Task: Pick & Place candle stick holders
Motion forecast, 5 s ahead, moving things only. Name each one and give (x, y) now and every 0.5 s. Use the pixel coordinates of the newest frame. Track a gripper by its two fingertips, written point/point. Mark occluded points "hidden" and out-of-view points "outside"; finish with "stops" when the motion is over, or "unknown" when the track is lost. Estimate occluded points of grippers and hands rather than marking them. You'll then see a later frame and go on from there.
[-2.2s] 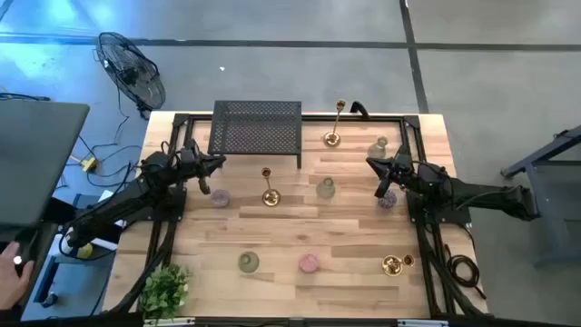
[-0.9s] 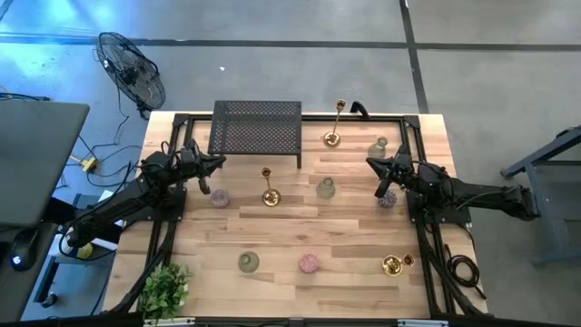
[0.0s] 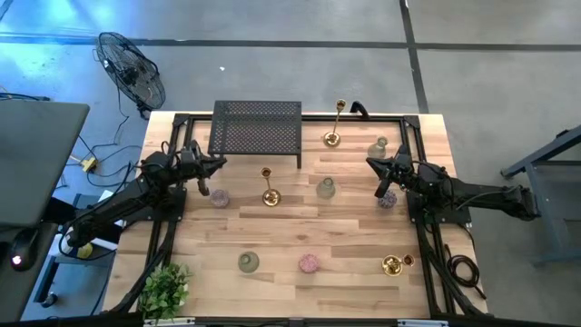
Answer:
robot's left gripper: (227, 162)/(227, 162) (225, 160)/(225, 160) (233, 162)/(233, 162) (225, 182)/(225, 182) (219, 188)/(223, 194) (213, 187)/(225, 201) (215, 185)/(226, 200) (212, 189)/(223, 204) stops

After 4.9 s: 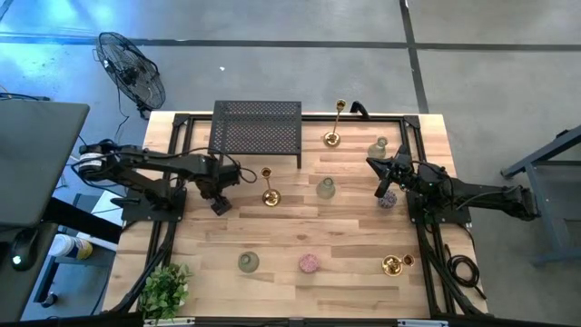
pale pink glass candle holder: (220, 198) (221, 184) (223, 133) (226, 102) stops
robot's left gripper: (212, 193)/(220, 206) (218, 173)/(226, 187) (215, 114)/(227, 126) (219, 98)/(231, 108) (219, 97)/(231, 105) (219, 100)/(231, 108) (221, 103)/(234, 112) (217, 102)/(230, 113) (214, 99)/(227, 110) (221, 112)/(228, 126) (232, 168)/(232, 169)

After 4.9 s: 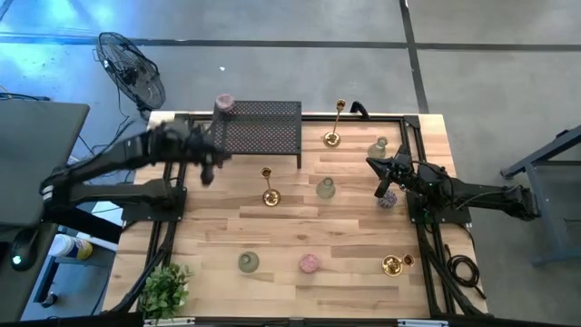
tall gold candlestick holder: (335, 125) (335, 125) (335, 125) (335, 125) (335, 125) (335, 125) (334, 124) (335, 104) (286, 95) (265, 90) (260, 88)
robot's left gripper: (231, 156)/(232, 158) (242, 182)/(242, 182) (244, 187)/(243, 188) (243, 186)/(243, 186) (243, 187)/(243, 187) (243, 187)/(243, 187) (244, 186)/(244, 187) (244, 182)/(244, 182) stops
robot's right gripper: (366, 159)/(366, 159) (366, 159)/(366, 159) (368, 157)/(368, 157) (362, 145)/(362, 145) (338, 128)/(339, 127) (333, 117)/(341, 114) (331, 112)/(331, 112) (341, 92)/(341, 92) (278, 82)/(279, 82) (251, 74)/(251, 74) (253, 75)/(253, 75)

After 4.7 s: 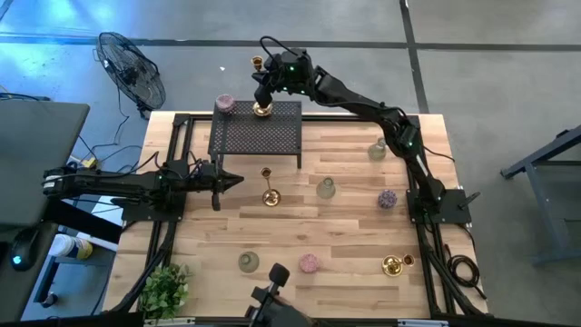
robot's right gripper: (254, 75)/(254, 75) (253, 77)/(253, 76) (252, 75)/(253, 74) (253, 74)/(253, 73) (251, 76)/(252, 75) (249, 79)/(254, 72) (268, 82)/(273, 75) (273, 102)/(273, 101) (289, 122)/(289, 122) (341, 167)/(341, 167) (341, 182)/(344, 176)

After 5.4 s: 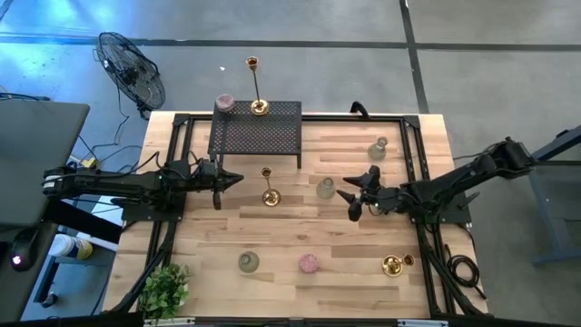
clear glass bottle-shaped holder: (326, 188) (326, 188) (326, 188) (326, 188) (325, 190) (324, 191) (324, 191) (323, 188) (320, 177) (317, 165) (299, 125)
robot's right gripper: (336, 190)/(342, 179) (330, 190)/(339, 176) (320, 188)/(330, 173) (321, 187)/(328, 176) (320, 188)/(324, 181) (320, 189)/(324, 182) (320, 191)/(326, 179) (318, 188)/(325, 175) (316, 188)/(319, 180) (310, 182)/(312, 174) (290, 110)/(295, 103)

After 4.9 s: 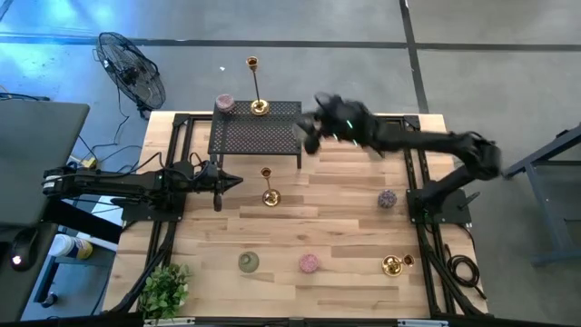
clear glass bottle-shaped holder: (302, 130) (286, 105) (289, 103) stops
robot's left gripper: (243, 180)/(243, 180) (243, 180)/(243, 180) (243, 180)/(243, 180) (243, 180)/(243, 180) (243, 180)/(243, 180) (243, 180)/(243, 180) (243, 180)/(243, 180) (243, 180)/(243, 180) (243, 180)/(243, 181) (245, 192)/(245, 192) (254, 193)/(254, 196)
robot's right gripper: (296, 120)/(301, 113) (278, 98)/(282, 92) (281, 97)/(285, 91) (281, 96)/(285, 90) (281, 94)/(286, 88) (280, 95)/(286, 89) (279, 96)/(288, 87) (281, 86)/(291, 75) (294, 118)/(295, 115) (313, 156)/(313, 156) (315, 156)/(315, 156)

